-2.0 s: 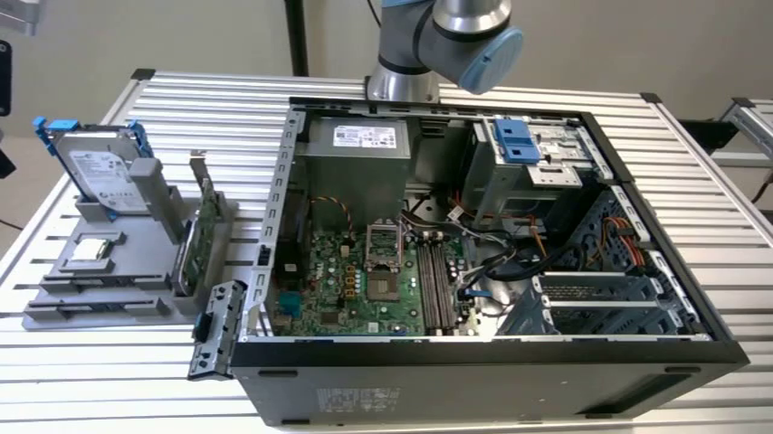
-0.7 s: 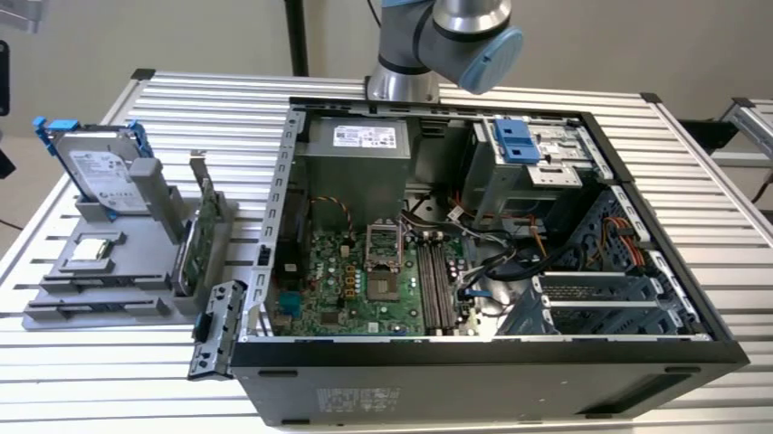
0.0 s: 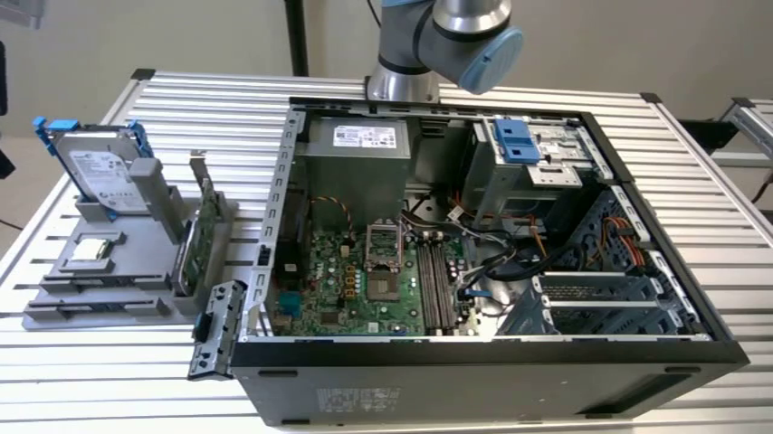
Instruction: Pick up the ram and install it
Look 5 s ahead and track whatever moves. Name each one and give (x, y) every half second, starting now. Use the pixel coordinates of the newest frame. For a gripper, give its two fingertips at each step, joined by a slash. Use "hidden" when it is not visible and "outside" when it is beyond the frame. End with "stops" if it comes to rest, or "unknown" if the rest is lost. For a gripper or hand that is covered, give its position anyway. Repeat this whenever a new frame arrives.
black two-finger gripper: (8, 172)/(0, 195) (12, 168)/(0, 192) (16, 164)/(0, 189) (21, 164)/(1, 189) (27, 168)/(3, 193) (31, 172)/(8, 199) (33, 176)/(12, 202) (38, 180)/(16, 207) (42, 186)/(22, 212) stops

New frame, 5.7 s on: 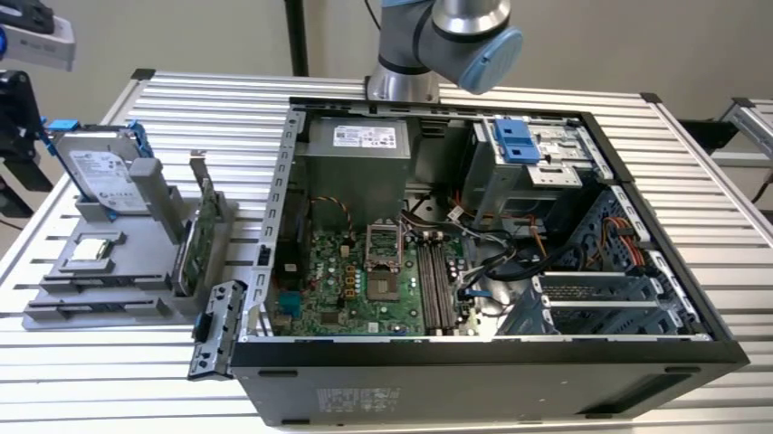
black two-finger gripper: (47, 190)/(28, 217) (47, 191)/(28, 218) (48, 193)/(29, 219) (50, 196)/(31, 221) (54, 200)/(35, 226) (57, 204)/(39, 230) (59, 208)/(42, 234) (62, 213)/(45, 238) (64, 217)/(48, 243) (66, 222)/(51, 247) (68, 227)/(53, 252)

